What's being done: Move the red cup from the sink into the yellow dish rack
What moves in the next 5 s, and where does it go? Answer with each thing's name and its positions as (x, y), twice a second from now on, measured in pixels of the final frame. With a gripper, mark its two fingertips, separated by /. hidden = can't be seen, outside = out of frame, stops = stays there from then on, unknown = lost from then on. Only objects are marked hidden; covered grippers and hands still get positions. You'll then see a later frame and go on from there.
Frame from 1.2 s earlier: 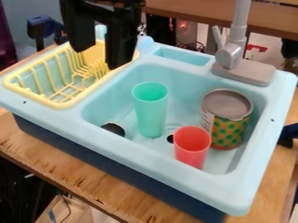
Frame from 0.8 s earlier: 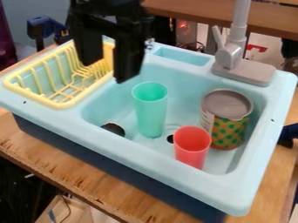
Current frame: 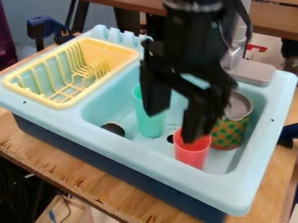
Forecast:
red cup: (191, 150) (191, 150) (191, 150) (190, 150) (187, 149) (182, 147) (171, 139) (144, 61) (113, 19) (89, 13) (90, 40)
black robot gripper: (156, 112)/(192, 140) (173, 131)/(209, 160) (182, 138)/(218, 166) (184, 140)/(215, 165) (186, 144)/(210, 163) (187, 147)/(202, 159) (180, 143)/(185, 147) (149, 56)/(155, 59) (115, 13)/(120, 15) (93, 9)/(98, 12) (95, 36)/(100, 39)

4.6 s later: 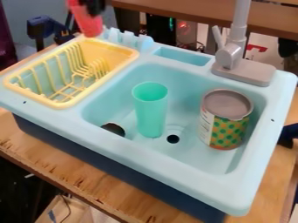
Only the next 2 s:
red cup: (85, 15) (91, 41) (95, 51) (100, 59) (103, 65)
black robot gripper: (91, 13)/(96, 15) (95, 38)/(101, 41) (100, 48)/(106, 51) (105, 56)/(111, 58) (108, 60)/(114, 63)

